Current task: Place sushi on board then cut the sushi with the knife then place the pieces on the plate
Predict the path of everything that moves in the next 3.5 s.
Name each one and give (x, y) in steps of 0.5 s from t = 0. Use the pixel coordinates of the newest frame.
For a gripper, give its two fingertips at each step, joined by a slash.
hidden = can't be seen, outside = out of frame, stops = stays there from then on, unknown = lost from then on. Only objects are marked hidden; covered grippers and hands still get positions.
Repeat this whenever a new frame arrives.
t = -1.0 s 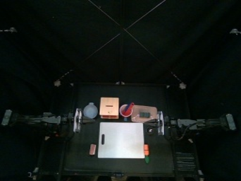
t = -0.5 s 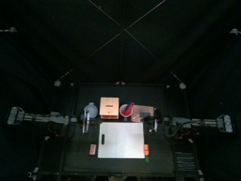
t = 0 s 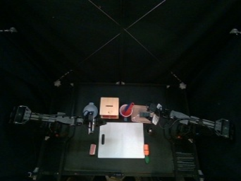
dark green sushi roll: (145, 115) (145, 115) (145, 115) (145, 115) (141, 118) (134, 125) (127, 131) (124, 134)
right gripper: (145, 118)/(147, 110) (143, 118)/(145, 110) (143, 118)/(145, 111) (144, 117)/(145, 112) (140, 120)/(142, 115) (133, 127)/(136, 123) (126, 134)/(128, 129) (123, 136)/(124, 132)

